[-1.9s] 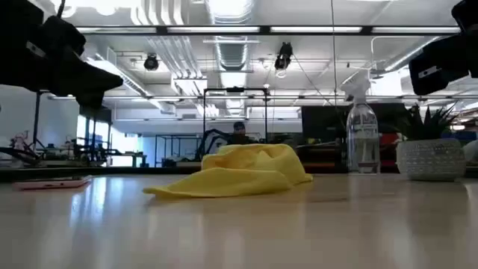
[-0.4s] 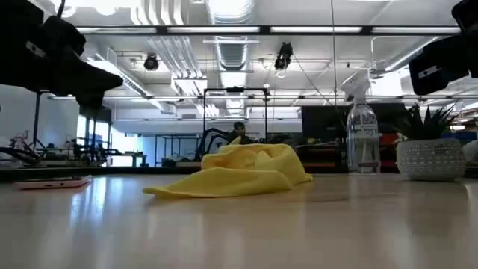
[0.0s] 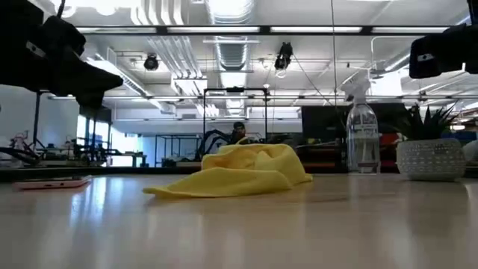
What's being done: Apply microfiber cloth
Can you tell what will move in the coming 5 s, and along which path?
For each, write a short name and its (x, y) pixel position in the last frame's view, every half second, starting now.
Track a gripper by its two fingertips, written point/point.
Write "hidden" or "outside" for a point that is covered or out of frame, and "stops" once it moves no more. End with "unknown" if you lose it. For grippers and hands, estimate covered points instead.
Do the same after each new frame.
yellow microfiber cloth: (238, 173) (238, 173) (238, 173) (238, 173) (238, 173) (239, 172) (244, 171) (249, 169) (257, 168) (266, 166) (266, 166)
right gripper: outside (400, 19)/(403, 22) (380, 54)/(383, 57) (372, 52)/(375, 55) (339, 62)/(343, 65) (303, 87)/(307, 89) (283, 122)/(287, 123) (262, 158)/(268, 158) (263, 159)/(266, 157) (270, 152)/(268, 148) (246, 117)/(249, 117)

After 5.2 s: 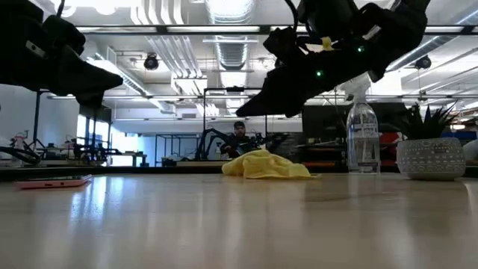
smartphone in pink case: (53, 182) (53, 182) (53, 182) (53, 182) (53, 182) (84, 181) (106, 181) (108, 181) (118, 181) (139, 181) (141, 175)
left gripper: (122, 80)/(120, 83) (122, 80)/(120, 83) (126, 67)/(123, 71) (114, 88)/(113, 91) (76, 152)/(79, 151) (102, 168)/(105, 165) (110, 168)/(113, 165) (78, 179)/(82, 177) (96, 179)/(101, 177) (121, 179)/(126, 177) (120, 173)/(126, 171)
right gripper: (236, 113)/(239, 114) (228, 97)/(231, 99) (228, 99)/(230, 101) (227, 102)/(230, 104) (227, 105)/(230, 107) (225, 102)/(229, 97) (205, 116)/(208, 107) (173, 143)/(175, 135) (159, 179)/(158, 159) (159, 184)/(152, 167) (162, 181)/(157, 163)

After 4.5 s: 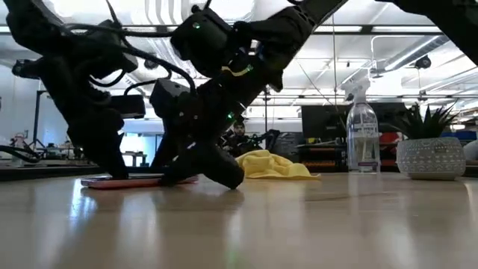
smartphone in pink case: (139, 181) (141, 175) (147, 164) (151, 126) (145, 81) (143, 70) (141, 59) (160, 67) (194, 87) (200, 87) (202, 75)
left gripper: (121, 179)/(126, 177) (120, 173)/(126, 171) (119, 162)/(125, 159) (116, 127)/(116, 119) (114, 89)/(108, 72) (118, 83)/(112, 65) (122, 76)/(117, 57) (154, 84)/(149, 74) (206, 102)/(200, 108) (213, 105)/(210, 108) (220, 97)/(217, 99)
right gripper: (159, 184)/(152, 167) (162, 181)/(157, 163) (167, 166)/(166, 150) (171, 122)/(172, 107) (167, 80)/(169, 61) (167, 71)/(168, 50) (166, 63)/(168, 40) (211, 86)/(215, 70) (286, 131)/(295, 127) (239, 134)/(243, 131) (219, 107)/(220, 104)

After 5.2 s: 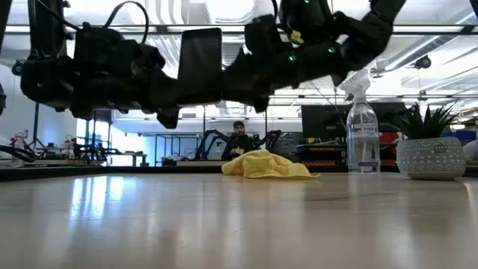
smartphone in pink case: (199, 67) (190, 56) (203, 81) (204, 81) (204, 80) (204, 78) (207, 81) (203, 91) (205, 102) (208, 112) (209, 114)
left gripper: (217, 87)/(214, 90) (202, 82)/(196, 86) (178, 95)/(176, 95) (184, 74)/(187, 91) (190, 67)/(192, 87) (211, 69)/(207, 80) (225, 71)/(219, 77) (204, 83)/(201, 87) (198, 95)/(196, 98) (202, 104)/(199, 107) (204, 106)/(201, 109)
right gripper: (205, 87)/(208, 84) (196, 77)/(198, 74) (209, 97)/(210, 93) (207, 96)/(209, 93) (205, 94)/(207, 91) (204, 93)/(206, 90) (206, 97)/(210, 92) (238, 94)/(244, 96) (290, 81)/(300, 85) (322, 73)/(333, 74) (340, 83)/(349, 80)

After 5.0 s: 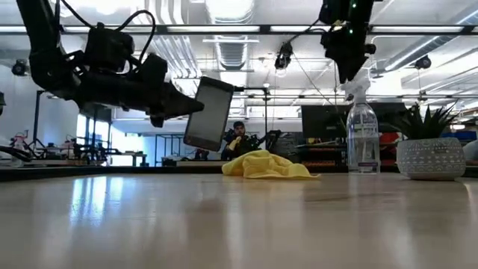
smartphone in pink case: (209, 114) (213, 115) (214, 115) (214, 115) (212, 113) (202, 106) (197, 98) (194, 87) stops
clear spray bottle: (362, 127) (362, 127) (362, 127) (364, 127) (362, 120) (344, 103) (309, 98) (277, 105) (271, 105) stops
left gripper: (205, 105)/(202, 108) (208, 106)/(205, 109) (209, 107)/(206, 110) (209, 107)/(206, 110) (208, 104)/(205, 107) (198, 98)/(196, 100) (193, 90)/(191, 93) (190, 80)/(188, 83) stops
right gripper: (341, 84)/(350, 81) (352, 88)/(356, 83) (354, 94)/(352, 94) (354, 95)/(350, 99) (353, 85)/(351, 89) (339, 62)/(341, 61) (307, 42)/(315, 40) (270, 35)/(287, 32) (259, 38)/(282, 32) (259, 22)/(280, 17) (287, 26)/(296, 23)

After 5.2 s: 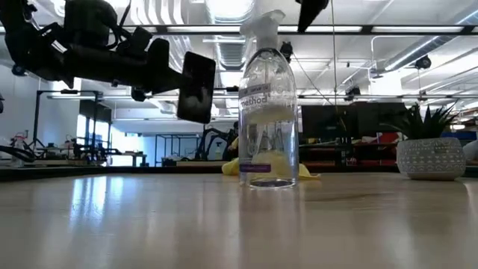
smartphone in pink case: (196, 87) (189, 86) (188, 87) (191, 89) (194, 90) (197, 84) (200, 78) (203, 70) (206, 61) (205, 57) (200, 57)
clear spray bottle: (268, 105) (268, 105) (258, 104) (242, 104) (229, 103) (229, 103) (229, 103) (227, 103) stops
left gripper: (193, 79)/(190, 82) (184, 79)/(181, 82) (182, 81)/(180, 84) (185, 83)/(183, 86) (189, 83)/(186, 86) (191, 78)/(188, 80) (194, 72)/(191, 75) (196, 63)/(193, 66) (198, 55)/(195, 58) (196, 51)/(193, 54) (190, 49)/(187, 52)
right gripper: (300, 32)/(303, 29) (305, 82)/(309, 79) (295, 99)/(299, 96) (274, 94)/(278, 93) (257, 89)/(262, 88) (255, 79)/(259, 77) (252, 69)/(256, 67) (240, 50)/(246, 55) (228, 30)/(235, 44) (220, 25)/(218, 43) (214, 29)/(198, 51)

